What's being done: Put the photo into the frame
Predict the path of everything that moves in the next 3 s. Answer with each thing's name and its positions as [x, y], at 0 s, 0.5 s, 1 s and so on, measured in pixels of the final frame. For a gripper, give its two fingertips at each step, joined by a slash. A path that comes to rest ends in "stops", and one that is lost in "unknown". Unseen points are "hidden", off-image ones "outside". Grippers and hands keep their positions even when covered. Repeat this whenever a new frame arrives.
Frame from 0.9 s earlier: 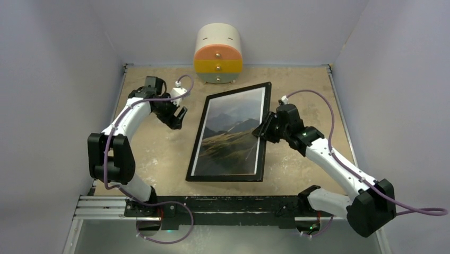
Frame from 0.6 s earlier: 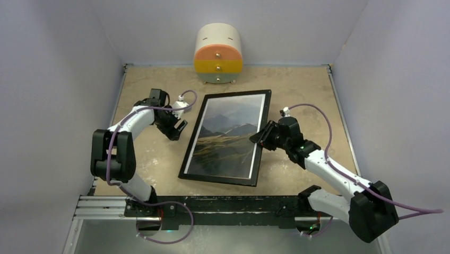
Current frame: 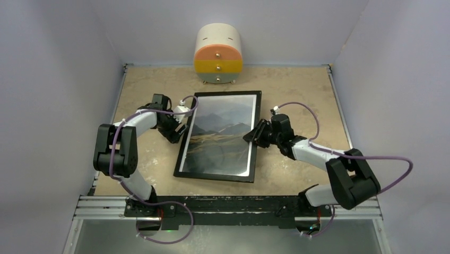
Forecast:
robot's left gripper: [169, 132]/[178, 142] [171, 132]/[180, 143] [173, 138]/[180, 149] [170, 139]/[179, 152] [154, 116]/[171, 124] [157, 119]/[174, 125] [161, 114]/[179, 120]
robot's right gripper: [244, 138]/[249, 140] [241, 137]/[249, 142] [243, 133]/[258, 139] [255, 135]/[273, 141] [284, 125]/[303, 132] [298, 122]/[316, 131] [289, 121]/[309, 125]

